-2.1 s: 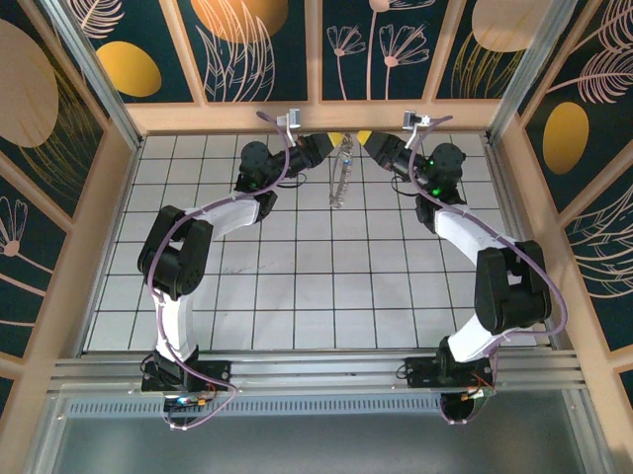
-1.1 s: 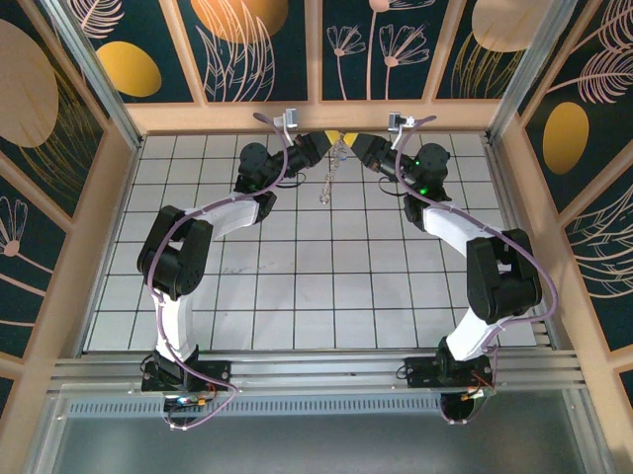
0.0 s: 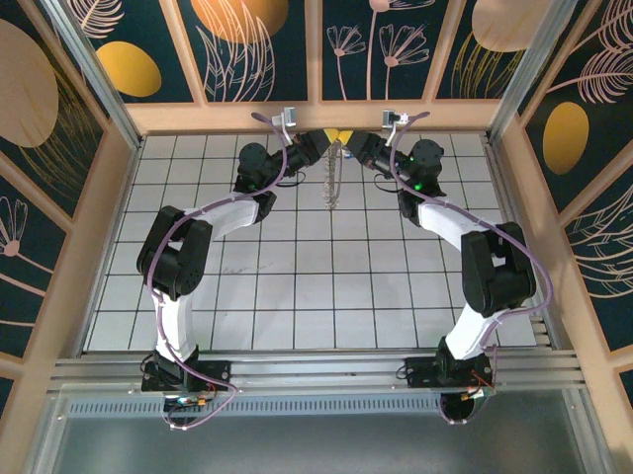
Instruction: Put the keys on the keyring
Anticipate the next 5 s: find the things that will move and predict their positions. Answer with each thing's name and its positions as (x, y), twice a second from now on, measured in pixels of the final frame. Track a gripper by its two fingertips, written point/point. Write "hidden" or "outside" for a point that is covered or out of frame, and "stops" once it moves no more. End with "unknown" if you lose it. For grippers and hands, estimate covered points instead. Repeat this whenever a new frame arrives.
metal disc with keyrings: (333, 172) (333, 172) (342, 174) (346, 175) (344, 176) (344, 171) (343, 172) (344, 172) (345, 173) (345, 174) (345, 180)
blue-headed key: (347, 153) (343, 152) (351, 156) (355, 160) (352, 160) (352, 156) (350, 156) (350, 156) (349, 156) (350, 158) (353, 166)
robot's left gripper: (336, 132)/(336, 132) (336, 132)/(336, 132) (329, 125)/(332, 125) (337, 128)/(341, 129) (341, 137)/(344, 137) (341, 136)/(344, 135) (342, 134)/(343, 133) (342, 136)/(343, 136) (343, 138)/(343, 138) (343, 138)/(343, 138) (346, 145)/(346, 145)
robot's right gripper: (341, 134)/(342, 135) (343, 134)/(343, 134) (352, 130)/(352, 130) (354, 140)/(354, 140) (350, 140)/(350, 140) (348, 140)/(348, 140) (347, 139)/(347, 139) (347, 138)/(347, 138) (347, 139)/(347, 139) (348, 139)/(348, 139) (351, 145)/(351, 145)

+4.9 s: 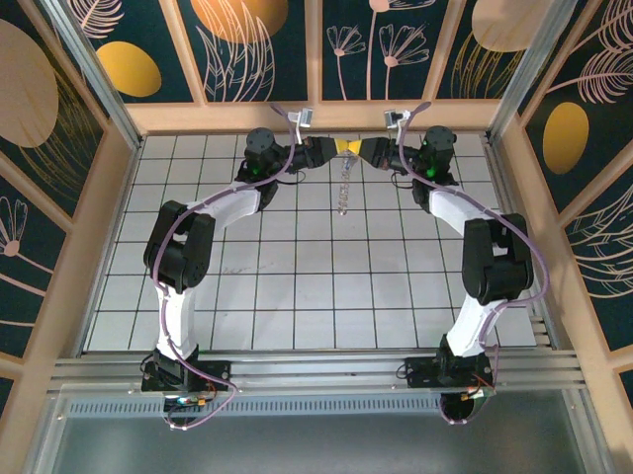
robot's right gripper: (350, 145)/(350, 145) (353, 147)/(353, 147) (352, 145)/(352, 145) (352, 144)/(352, 144) (353, 144)/(353, 144) (358, 136)/(360, 137) (372, 146)/(376, 147) (372, 171)/(376, 171) (364, 165)/(369, 164) (353, 158)/(357, 157) (352, 161)/(353, 161)

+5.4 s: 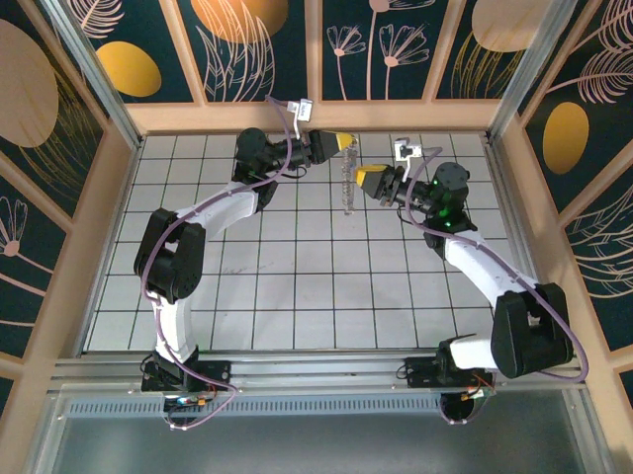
robot's right gripper: (356, 172)/(358, 170) (353, 167)/(361, 162) (347, 157)/(352, 154) (347, 161)/(347, 160) (338, 163)/(339, 163) (337, 166)/(341, 163) (374, 150)/(379, 148) (366, 129)/(368, 130) (356, 132)/(357, 132) (355, 134)/(357, 135) (354, 136)/(356, 137)

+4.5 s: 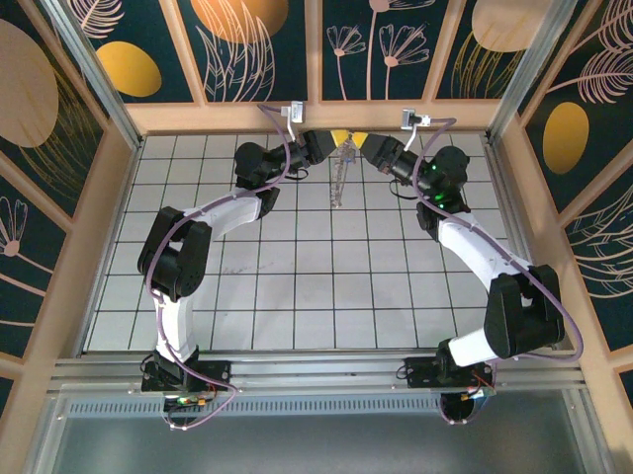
robot's right gripper: (355, 134)/(357, 135) (354, 136)/(356, 137) (353, 133)/(353, 133) (356, 134)/(356, 134) (353, 137)/(353, 137) (350, 143)/(350, 143) (350, 144)/(350, 144) (350, 140)/(350, 140) (350, 140)/(350, 140) (350, 140)/(350, 140) (373, 143)/(376, 142)

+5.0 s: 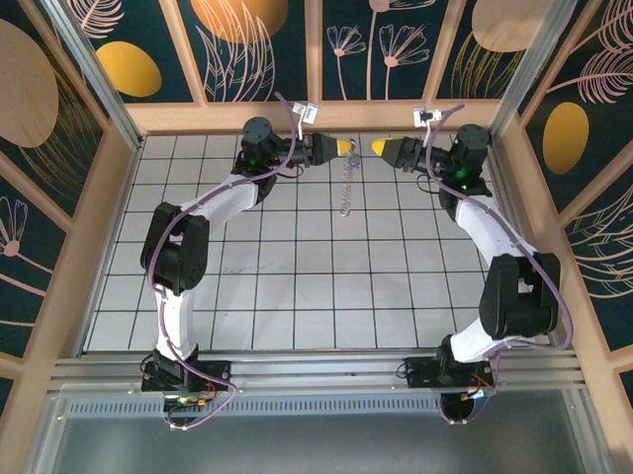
blue-headed key: (354, 164) (356, 168) (360, 170) (354, 173) (351, 173) (356, 173) (359, 172) (361, 167) (364, 161) stops
robot's right gripper: (373, 143)/(376, 142) (362, 165)/(366, 160) (358, 169)/(360, 165) (350, 172)/(350, 172) (350, 172)/(350, 172) (356, 174)/(356, 174) (359, 173)/(359, 173) (364, 169)/(364, 169) (365, 161)/(365, 161) (369, 157)/(369, 157) (368, 164)/(368, 164)

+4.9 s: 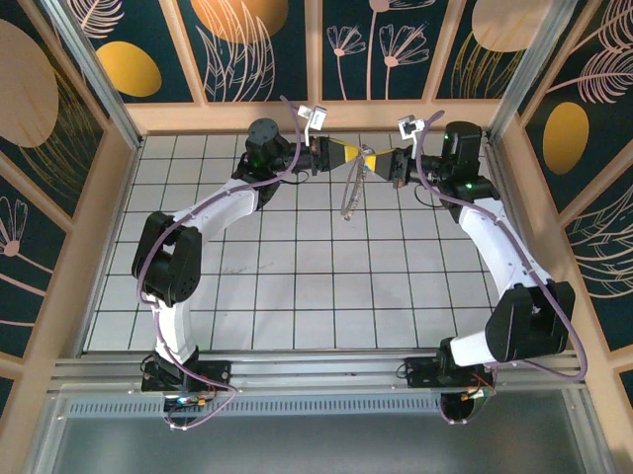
metal disc with keyrings: (355, 182) (357, 183) (354, 182) (355, 179) (357, 175) (356, 173) (345, 179) (320, 202) (296, 224) (295, 238) (295, 252)
blue-headed key: (368, 158) (366, 170) (367, 158) (367, 154) (367, 150) (366, 147) (358, 156) (340, 184) (322, 212) (323, 241) (323, 270)
robot's left gripper: (354, 150)/(354, 150) (355, 151)/(355, 151) (355, 150)/(355, 150) (354, 148)/(354, 148) (355, 149)/(355, 149) (350, 146)/(354, 148) (321, 136)/(327, 138) (310, 135)/(317, 137) stops
robot's right gripper: (368, 159)/(368, 159) (367, 169)/(367, 169) (367, 157)/(367, 157) (362, 151)/(362, 151) (367, 150)/(367, 150) (366, 142)/(366, 142) (359, 151)/(359, 151) (323, 165)/(323, 165) (320, 213)/(320, 213) (320, 246)/(320, 246) (321, 270)/(321, 270)

